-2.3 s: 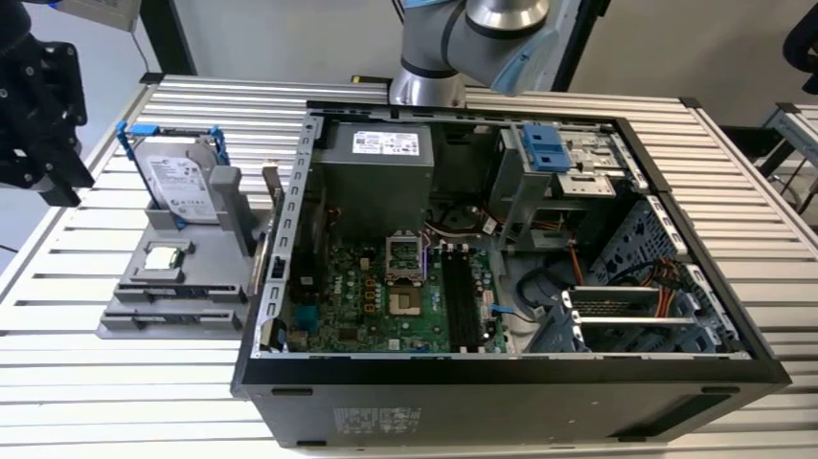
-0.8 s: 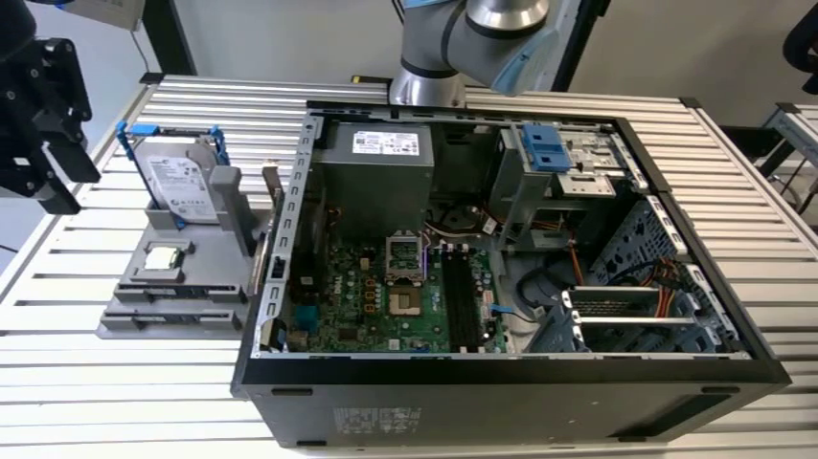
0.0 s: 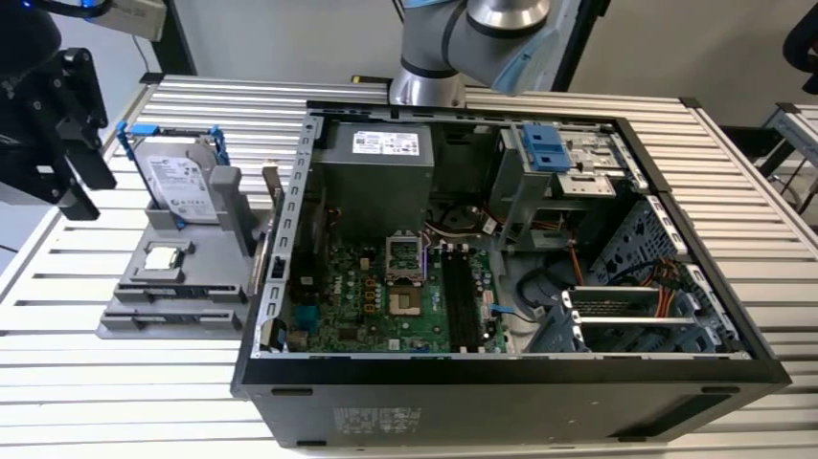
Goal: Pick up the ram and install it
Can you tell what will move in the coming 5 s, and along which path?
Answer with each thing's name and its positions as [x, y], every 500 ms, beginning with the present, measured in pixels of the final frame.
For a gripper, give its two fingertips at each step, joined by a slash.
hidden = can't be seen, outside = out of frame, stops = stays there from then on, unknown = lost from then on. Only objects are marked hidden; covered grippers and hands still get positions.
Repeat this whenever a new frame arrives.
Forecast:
gripper: [107, 153]/[64, 230] [109, 155]/[68, 232] [109, 156]/[69, 233] [111, 159]/[71, 236] [113, 162]/[74, 239] [115, 165]/[76, 241] [119, 171]/[82, 248] [123, 178]/[87, 254] [128, 185]/[93, 260] [130, 188]/[96, 263] [132, 191]/[99, 265]

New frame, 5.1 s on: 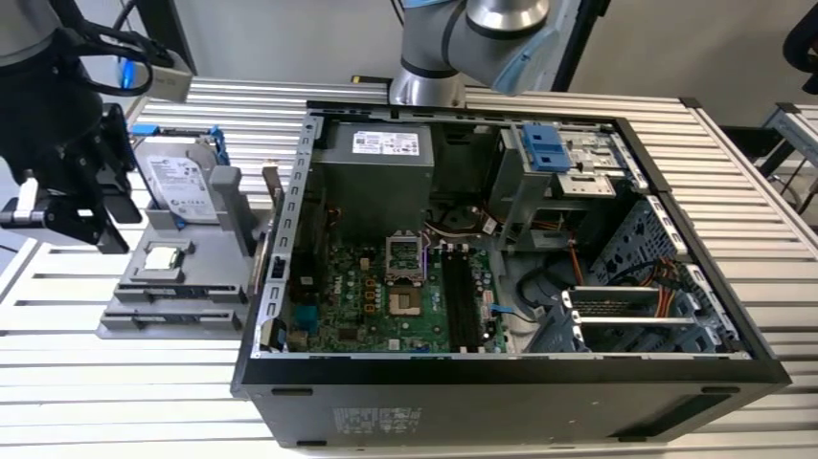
gripper: [133, 191]/[99, 266] [135, 189]/[103, 264] [135, 187]/[105, 262] [135, 188]/[105, 263] [137, 190]/[107, 265] [141, 195]/[112, 269] [145, 199]/[117, 274] [148, 203]/[121, 277] [150, 207]/[123, 280] [152, 209]/[124, 283] [154, 212]/[126, 285]

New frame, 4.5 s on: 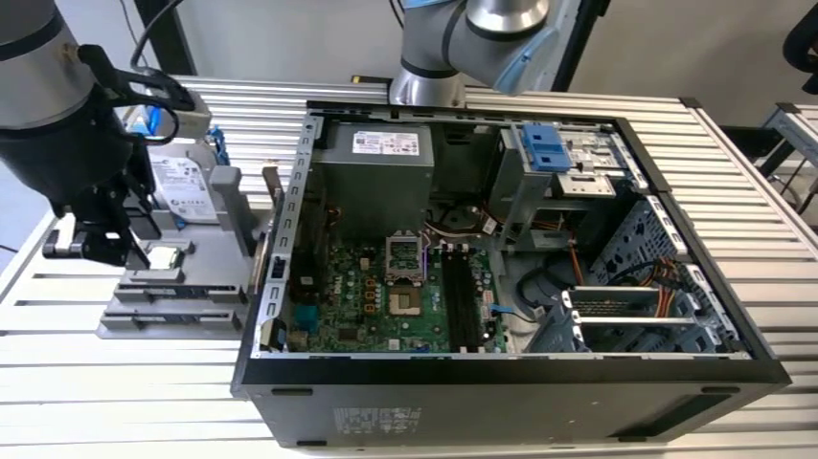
gripper: [152, 209]/[124, 283] [154, 212]/[126, 285] [156, 215]/[128, 288] [157, 217]/[128, 290] [158, 219]/[130, 292] [160, 223]/[132, 296] [162, 226]/[134, 298] [163, 229]/[137, 301] [166, 235]/[140, 306] stops

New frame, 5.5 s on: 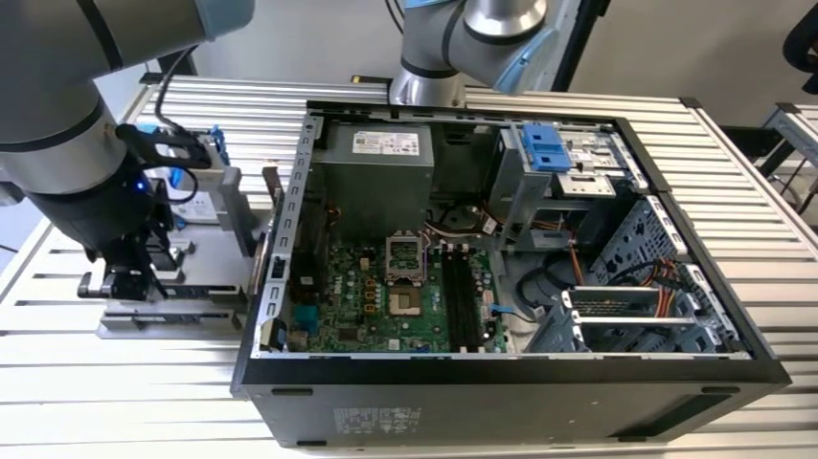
gripper: [169, 244]/[143, 314] [171, 248]/[145, 319] [171, 254]/[146, 325] [172, 258]/[147, 328] [172, 261]/[147, 332] [173, 265]/[148, 336] [175, 269]/[150, 339] [177, 272]/[152, 342] [179, 275]/[153, 344] stops

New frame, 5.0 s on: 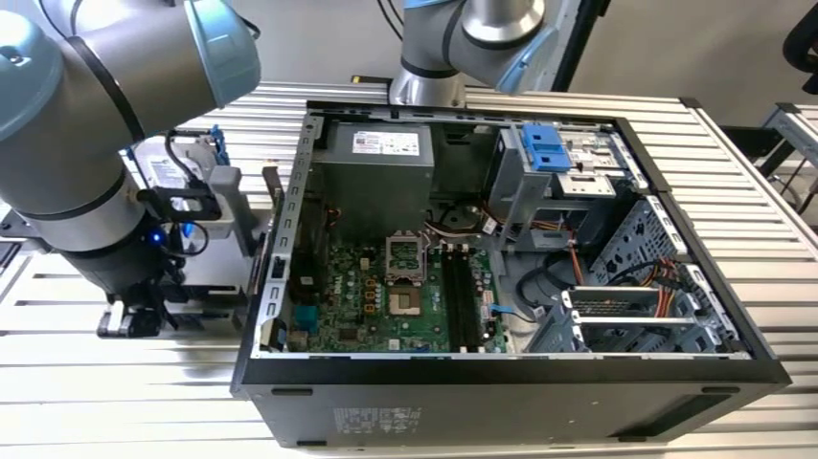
gripper: [180, 278]/[155, 347] [181, 279]/[156, 348] [181, 279]/[156, 348] [181, 279]/[156, 348] [181, 279]/[156, 348] [173, 317]/[173, 317] stops

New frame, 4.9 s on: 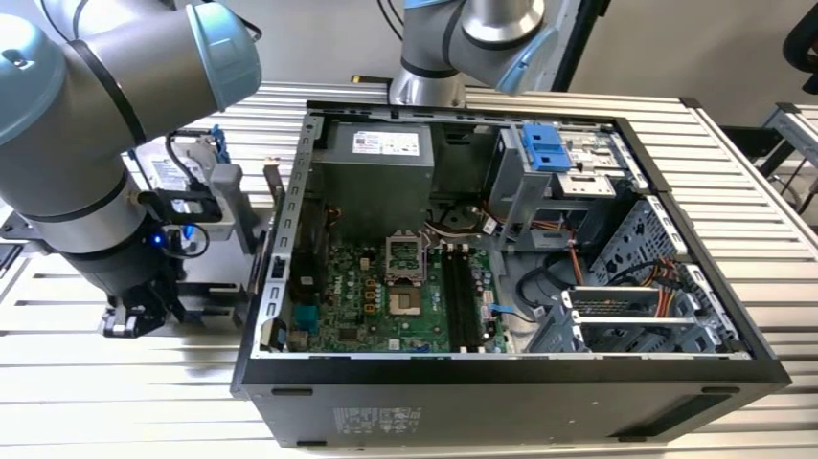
black RAM stick: [169, 315] [168, 313] [166, 311] [162, 309] [160, 305] [157, 303] [156, 301] [156, 301] [155, 300] [151, 296] [148, 293]
gripper: [173, 318]/[173, 318] [172, 317]/[172, 317] [170, 314]/[170, 314] [168, 310]/[168, 310] [165, 306]/[165, 306] [163, 303]/[163, 303] [162, 302]/[162, 302] [161, 301]/[161, 301] [160, 300]/[160, 300] [158, 296]/[158, 296] [154, 290]/[154, 290]

